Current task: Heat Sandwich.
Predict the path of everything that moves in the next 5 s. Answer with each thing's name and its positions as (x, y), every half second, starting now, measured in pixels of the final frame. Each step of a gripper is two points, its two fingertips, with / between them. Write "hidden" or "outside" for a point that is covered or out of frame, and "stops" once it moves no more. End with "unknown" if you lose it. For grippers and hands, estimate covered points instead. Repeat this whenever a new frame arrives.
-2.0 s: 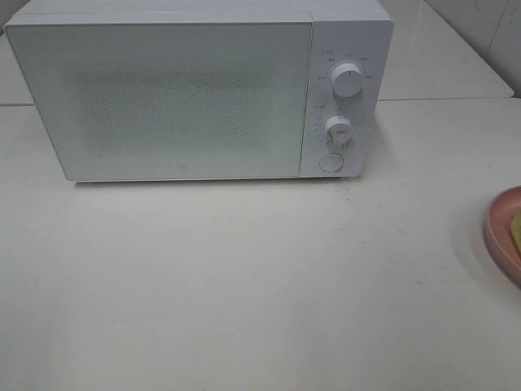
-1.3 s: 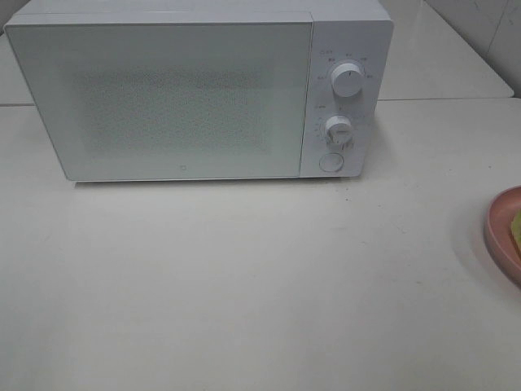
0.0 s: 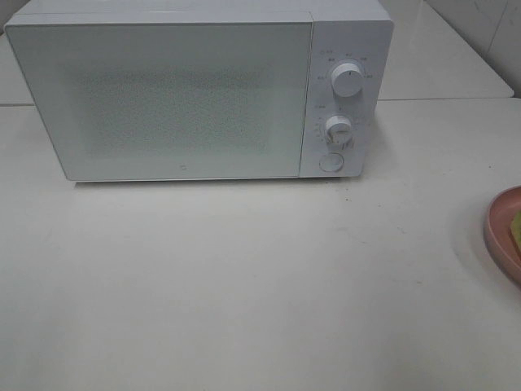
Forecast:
black robot gripper: outside (519, 130)/(519, 116) (474, 122)/(475, 105) (433, 140)/(432, 116) (386, 176)/(390, 147) (346, 211)/(354, 178) (336, 218)/(346, 188) (343, 195)/(354, 177) (357, 191)/(365, 186) (371, 188)/(376, 195) (358, 192)/(363, 201)

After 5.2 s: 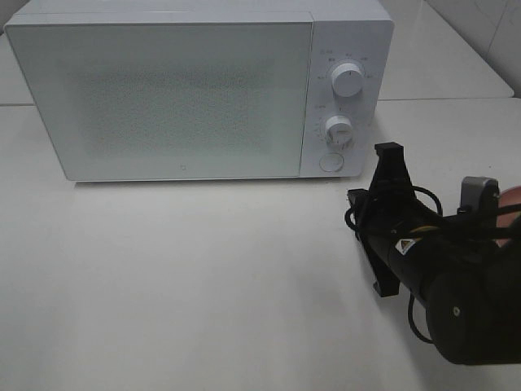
white microwave door: (169, 103) (169, 103) (169, 103) (169, 103) (169, 103) (166, 115) (137, 151) (108, 178) (94, 189) stops
black robot gripper: (351, 194)/(356, 203) (336, 173)/(340, 181) (334, 169)/(338, 176) (332, 165)/(335, 172) (330, 162)/(332, 167) (328, 159)/(330, 165) (327, 159)/(330, 165) (327, 159)/(330, 165) (328, 159)/(330, 165) (330, 161)/(332, 168) (333, 179)/(336, 187)

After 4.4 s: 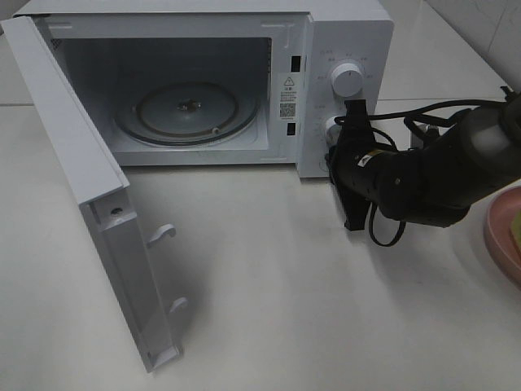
black robot gripper: (329, 157)/(331, 165) (332, 176)/(335, 183) (335, 194)/(339, 201) (325, 213)/(351, 237) (364, 231)/(392, 258) (420, 244)/(442, 255) (466, 245)/(486, 224) (473, 257)/(505, 231) (462, 271)/(501, 241) (471, 274)/(503, 248) (493, 267)/(505, 251)

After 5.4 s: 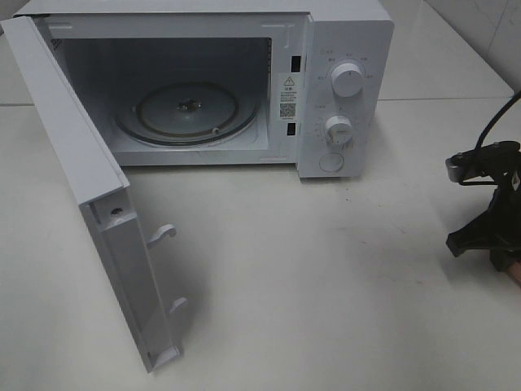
pink plate: (519, 236) (519, 231) hidden (519, 218) (514, 218) (480, 224) (433, 229) (363, 214) (316, 198) (297, 191) (287, 188)
sandwich: hidden hidden hidden hidden hidden (486, 208) (438, 208) (369, 196) (318, 183) (296, 176) (284, 174)
black robot gripper: (499, 266)/(510, 251) (510, 270)/(519, 254) (514, 266)/(519, 250) (506, 263)/(514, 247) (481, 262)/(491, 242) (457, 248)/(463, 227) (432, 225)/(436, 200) (387, 199)/(389, 173) (351, 184)/(347, 158) (338, 171)/(334, 144) (332, 166)/(328, 140)

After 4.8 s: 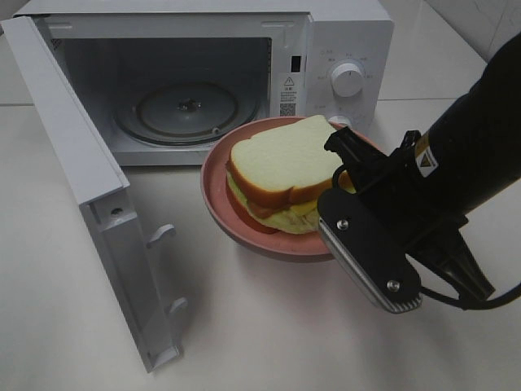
pink plate: (295, 189) (275, 187) (238, 177) (205, 167) (190, 152) (182, 138) (185, 124) (187, 111) (191, 105) stops
sandwich: (291, 175) (272, 173) (236, 164) (204, 155) (190, 142) (183, 129) (186, 114) (189, 99) (192, 93) (194, 91) (193, 95)
black robot gripper: (339, 165)/(335, 138) (321, 168)/(316, 142) (280, 157)/(274, 132) (243, 146)/(237, 122) (222, 130)/(217, 107) (209, 116)/(203, 94) (206, 106)/(201, 83) (203, 95)/(199, 73) (207, 91)/(203, 69) (210, 91)/(207, 66) (212, 99)/(210, 63)

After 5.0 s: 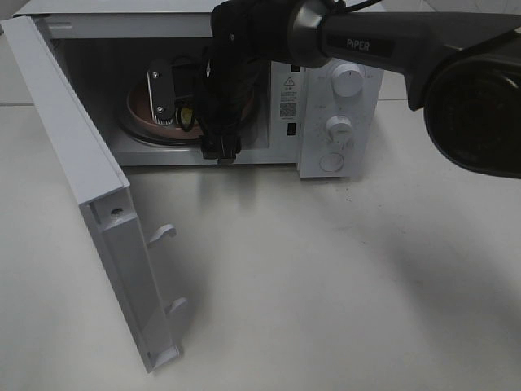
black robot gripper: (212, 99)/(210, 63) (222, 103)/(218, 55) (250, 110)/(252, 51) (282, 121)/(297, 49) (327, 157)/(356, 65) (392, 208)/(434, 110) outside outside outside outside outside

